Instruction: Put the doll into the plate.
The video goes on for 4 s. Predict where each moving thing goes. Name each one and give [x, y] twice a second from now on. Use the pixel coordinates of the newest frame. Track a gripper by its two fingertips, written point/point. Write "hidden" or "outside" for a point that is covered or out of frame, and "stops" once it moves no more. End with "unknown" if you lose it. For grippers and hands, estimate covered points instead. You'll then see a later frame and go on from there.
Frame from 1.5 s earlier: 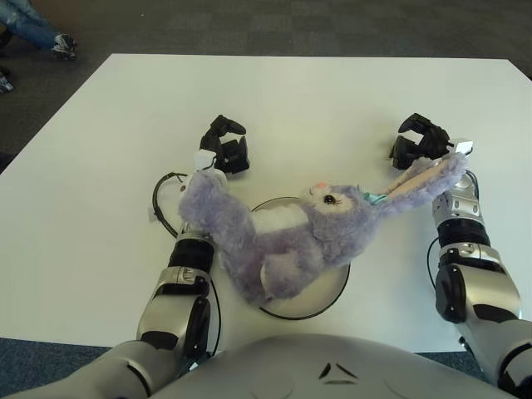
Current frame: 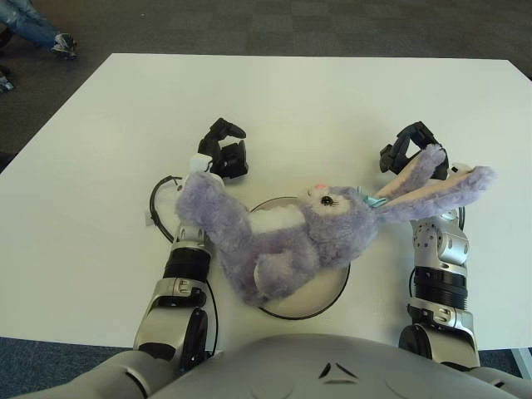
right gripper: [390, 145]/[383, 170] [391, 146]/[383, 171] [389, 146]/[382, 172] [382, 156]/[378, 180] [382, 155]/[379, 178] [387, 150]/[382, 173] [390, 148]/[383, 172] [392, 147]/[384, 171] [395, 146]/[385, 170]

